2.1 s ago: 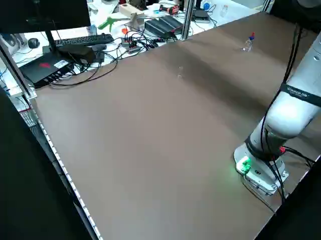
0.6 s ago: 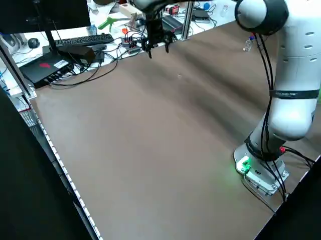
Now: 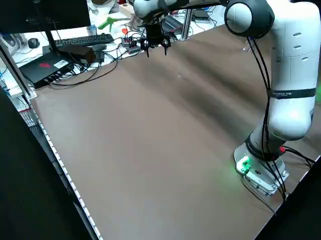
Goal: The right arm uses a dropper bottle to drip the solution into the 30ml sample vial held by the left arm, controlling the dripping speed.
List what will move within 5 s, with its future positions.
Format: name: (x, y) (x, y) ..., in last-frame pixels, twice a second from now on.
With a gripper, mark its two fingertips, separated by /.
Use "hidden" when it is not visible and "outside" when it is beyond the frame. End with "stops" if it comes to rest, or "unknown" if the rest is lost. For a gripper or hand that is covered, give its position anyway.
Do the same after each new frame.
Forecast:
left gripper: (148, 57)/(166, 55) (152, 61)/(167, 60) (158, 64)/(171, 65) (165, 67)/(176, 70) (172, 69)/(181, 74) (174, 69)/(183, 75) (176, 68)/(185, 75) (177, 70)/(185, 76) (177, 71)/(184, 76) stops
right gripper: outside (252, 26)/(259, 27) (252, 27)/(259, 28) (252, 28)/(259, 29) (252, 28)/(259, 30) (252, 30)/(258, 32) (251, 32)/(257, 34) stops

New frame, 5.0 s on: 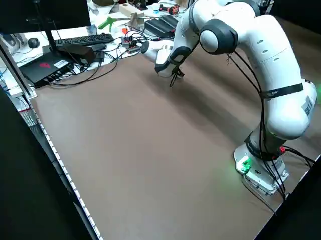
clear glass sample vial: (180, 73) (180, 73) (180, 72) (182, 68) (193, 58) (204, 50) (214, 45) (224, 41) (230, 39) (232, 40) (234, 40)
left gripper: (178, 73)/(183, 76) (178, 73)/(183, 76) (178, 72)/(183, 75) (180, 68)/(185, 72) (192, 58)/(196, 62) (203, 50)/(207, 53) (213, 45)/(217, 48) (223, 39)/(227, 42) (228, 37)/(233, 40) (230, 38)/(235, 40) (232, 38)/(237, 41)
right gripper: (252, 33)/(255, 34) (252, 32)/(256, 34) (254, 29)/(257, 31) (255, 25)/(258, 27) (256, 21)/(259, 23) (255, 18)/(259, 20) (252, 18)/(256, 20) (249, 18)/(252, 20) (247, 19)/(250, 20) (245, 20)/(249, 21) (244, 21)/(248, 22)

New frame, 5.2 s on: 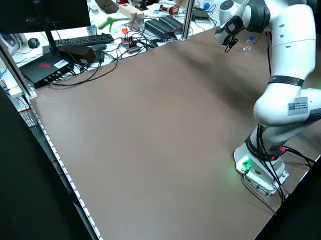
clear glass sample vial: (235, 41) (235, 41) (235, 41) (235, 41) (235, 41) (235, 41) (235, 41) (235, 41) (233, 41) (227, 42) (222, 43)
left gripper: (233, 38)/(238, 41) (233, 38)/(238, 41) (233, 38)/(238, 41) (233, 38)/(238, 41) (233, 38)/(238, 41) (233, 38)/(238, 41) (233, 38)/(238, 41) (233, 38)/(238, 41) (231, 39)/(236, 42) (226, 41)/(230, 43) (220, 43)/(225, 45)
right gripper: (244, 21)/(247, 23) (244, 21)/(247, 23) (244, 21)/(247, 23) (244, 21)/(247, 23) (244, 21)/(247, 23) (244, 21)/(247, 23) (244, 21)/(247, 23) (244, 21)/(247, 23) (245, 21)/(249, 22) (248, 19)/(252, 21) (251, 18)/(255, 20)

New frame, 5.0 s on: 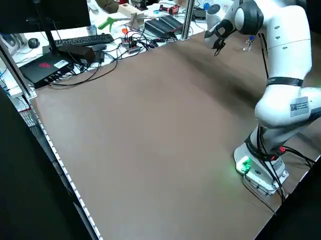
clear glass sample vial: (222, 43) (204, 49) (191, 57) (181, 67) (177, 71) (177, 73) stops
left gripper: (220, 43)/(225, 45) (202, 49)/(207, 51) (189, 57)/(194, 60) (179, 67)/(184, 70) (174, 70)/(180, 74) (174, 71)/(180, 75) (173, 72)/(180, 77) (167, 63)/(178, 67) (160, 52)/(174, 54) (159, 39)/(176, 39) (163, 26)/(181, 24)
right gripper: (251, 18)/(255, 20) (255, 19)/(259, 21) (255, 23)/(259, 24) (254, 28)/(258, 29) (253, 30)/(257, 32) (252, 31)/(257, 33) (252, 32)/(257, 34) (251, 32)/(258, 34) (251, 31)/(258, 32) (252, 28)/(258, 28) (254, 25)/(260, 25)

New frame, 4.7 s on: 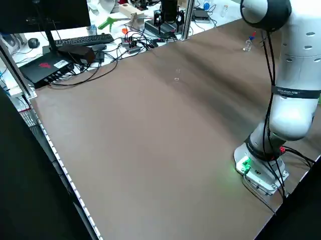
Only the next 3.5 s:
left gripper: (160, 34)/(178, 32) (165, 19)/(183, 17) (169, 17)/(186, 14) (171, 16)/(188, 11) (171, 16)/(187, 11) (171, 16)/(186, 11) (171, 17)/(186, 13) (172, 18)/(187, 14)

